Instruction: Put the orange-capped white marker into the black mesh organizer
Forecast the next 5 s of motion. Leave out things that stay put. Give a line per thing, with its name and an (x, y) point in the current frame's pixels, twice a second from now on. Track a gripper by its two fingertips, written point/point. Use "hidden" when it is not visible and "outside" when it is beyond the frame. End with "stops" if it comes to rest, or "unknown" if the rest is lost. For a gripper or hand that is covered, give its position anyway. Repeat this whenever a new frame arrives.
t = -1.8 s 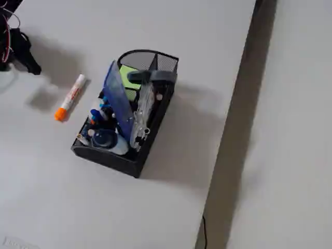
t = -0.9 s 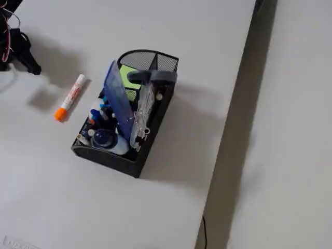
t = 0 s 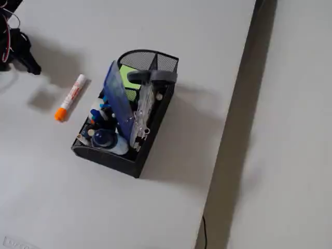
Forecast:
orange-capped white marker: (70, 98) (70, 98) (70, 98) (70, 98) (70, 98) (70, 98) (70, 99) (70, 99) (68, 94) (66, 89) (74, 82)
black robot gripper: (39, 73)/(36, 74) (39, 73)/(36, 74) (39, 73)/(36, 74) (40, 72)/(36, 73) (40, 72)/(37, 73) (51, 83)/(45, 82) (61, 94)/(53, 91) (72, 105)/(61, 100) (70, 99)/(58, 96) (69, 93)/(55, 93) (77, 83)/(65, 87)

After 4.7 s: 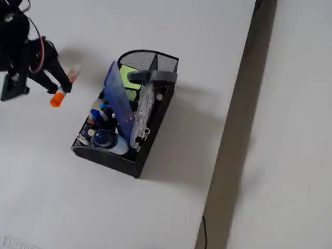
orange-capped white marker: (65, 87) (80, 78) (95, 70) (106, 80) (115, 95) (123, 107) (124, 109) (126, 111) stops
black robot gripper: (68, 91)/(54, 92) (84, 78)/(72, 85) (100, 65)/(91, 77) (110, 67)/(99, 87) (118, 72)/(106, 101) (120, 77)/(107, 110) (97, 77)/(87, 99) (73, 78)/(67, 88) (54, 78)/(50, 79) (52, 74)/(49, 75) (50, 70)/(47, 71)

